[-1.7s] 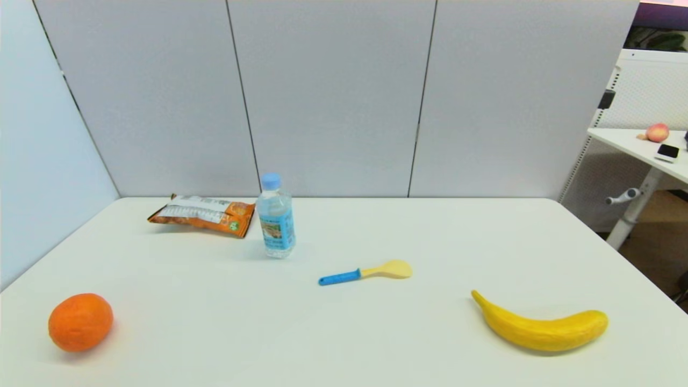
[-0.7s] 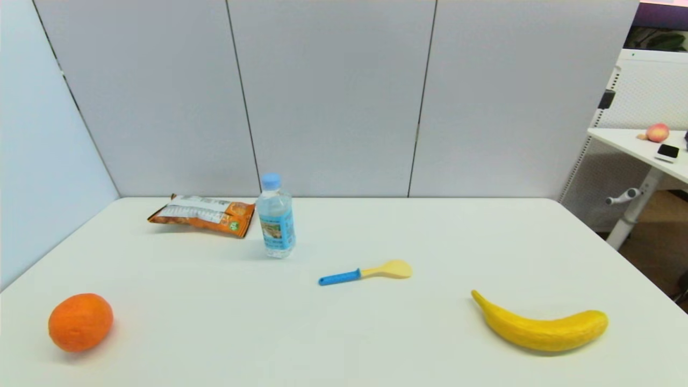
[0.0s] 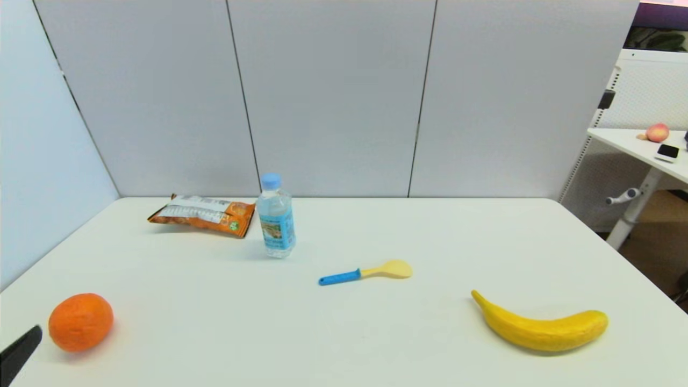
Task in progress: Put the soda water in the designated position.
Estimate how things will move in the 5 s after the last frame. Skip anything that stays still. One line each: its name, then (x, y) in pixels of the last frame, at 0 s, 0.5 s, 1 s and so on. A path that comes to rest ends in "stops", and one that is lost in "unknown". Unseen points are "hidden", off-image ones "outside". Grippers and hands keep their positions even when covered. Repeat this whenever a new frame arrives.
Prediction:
clear water bottle with blue cap and label: (276, 218) (276, 218) (276, 218) (276, 218) (276, 218) (276, 218) (276, 218) (276, 218) (276, 218) (274, 218) (269, 236)
robot's left gripper: outside (161, 207) (267, 218) (274, 215) (273, 212) (278, 209) (284, 202) (284, 202) (284, 202) (284, 202) (277, 195)

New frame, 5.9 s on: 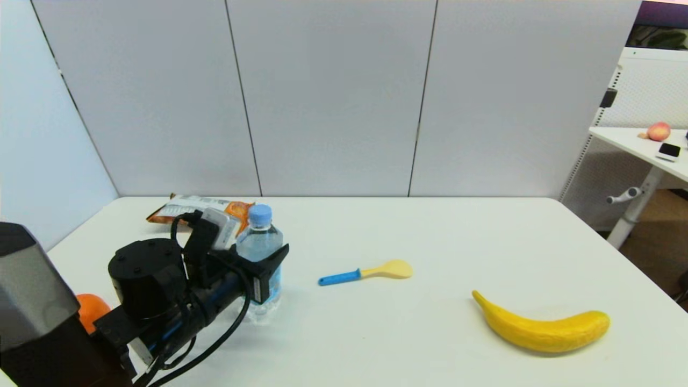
clear water bottle with blue cap and label: (260, 267) (262, 261) (263, 255) (264, 250) stops
robot's left gripper: (274, 246) (281, 235) (279, 238) (275, 242) (272, 239) (272, 238) (272, 238) (273, 238) (262, 237) (204, 244) (73, 276)

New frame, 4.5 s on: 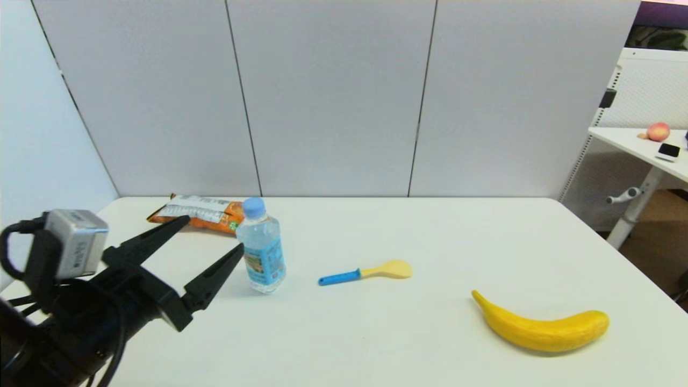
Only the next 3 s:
robot's left gripper: (210, 242) (82, 273) outside outside outside outside outside

